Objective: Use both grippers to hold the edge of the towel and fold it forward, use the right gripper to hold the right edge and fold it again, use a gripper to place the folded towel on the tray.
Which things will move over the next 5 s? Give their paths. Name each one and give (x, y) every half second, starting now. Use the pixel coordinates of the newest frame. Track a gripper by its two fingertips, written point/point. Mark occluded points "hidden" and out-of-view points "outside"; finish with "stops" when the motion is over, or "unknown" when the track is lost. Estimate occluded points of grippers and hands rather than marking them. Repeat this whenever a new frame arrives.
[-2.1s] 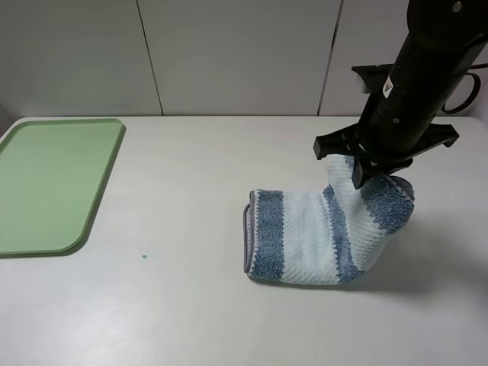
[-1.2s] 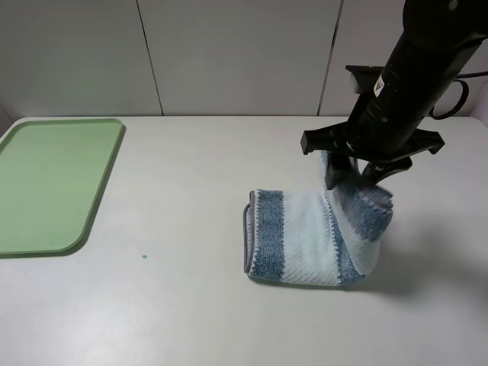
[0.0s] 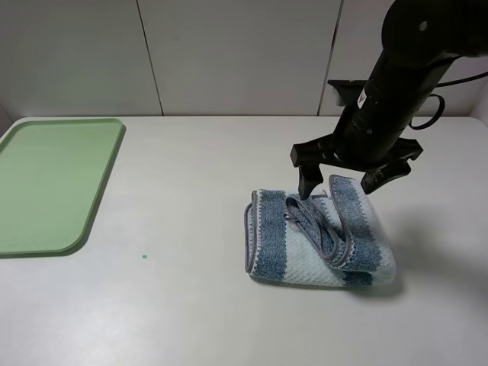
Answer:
blue and white striped towel: (319, 236) (319, 236) (319, 237) (314, 238) (300, 226) (293, 227) (296, 227) stops
right gripper: (303, 199)/(366, 194) (310, 219)/(367, 207) (310, 233)/(359, 219) (329, 225)/(336, 223) (315, 193)/(322, 191) (288, 200)/(295, 198) (293, 188)/(329, 180) (302, 176)/(366, 161) (375, 165)/(447, 138) (473, 216)/(484, 199) outside

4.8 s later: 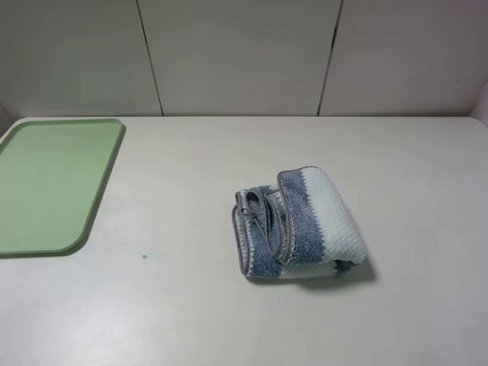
left gripper: outside outside outside outside outside outside outside (42, 169)/(117, 170) (143, 186)/(214, 188) (215, 204)/(283, 205) (236, 220)/(300, 218)

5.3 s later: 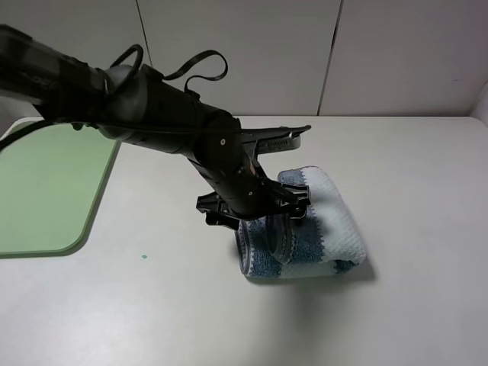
blue and white striped towel: (299, 226) (301, 228) (303, 229) (304, 229) (302, 230) (278, 235) (228, 203) (178, 184) (133, 173) (90, 167) (57, 168)
left gripper: (236, 229)/(298, 223) (241, 234)/(302, 230) (245, 239)/(305, 236) (274, 243)/(287, 242) (273, 243)/(285, 241) (251, 238)/(263, 237) (207, 195)/(219, 195) (161, 173)/(173, 174) (116, 162)/(128, 163) (71, 159)/(84, 160) (37, 164)/(50, 165)

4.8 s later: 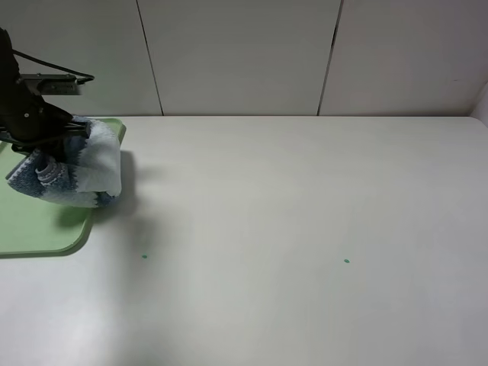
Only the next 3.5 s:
blue and white striped towel: (69, 164) (44, 173) (43, 179) stops
left gripper: (50, 159)/(63, 160) (23, 170)/(36, 171) (0, 175)/(56, 172) (0, 163)/(39, 160) (0, 152)/(11, 148) outside outside outside

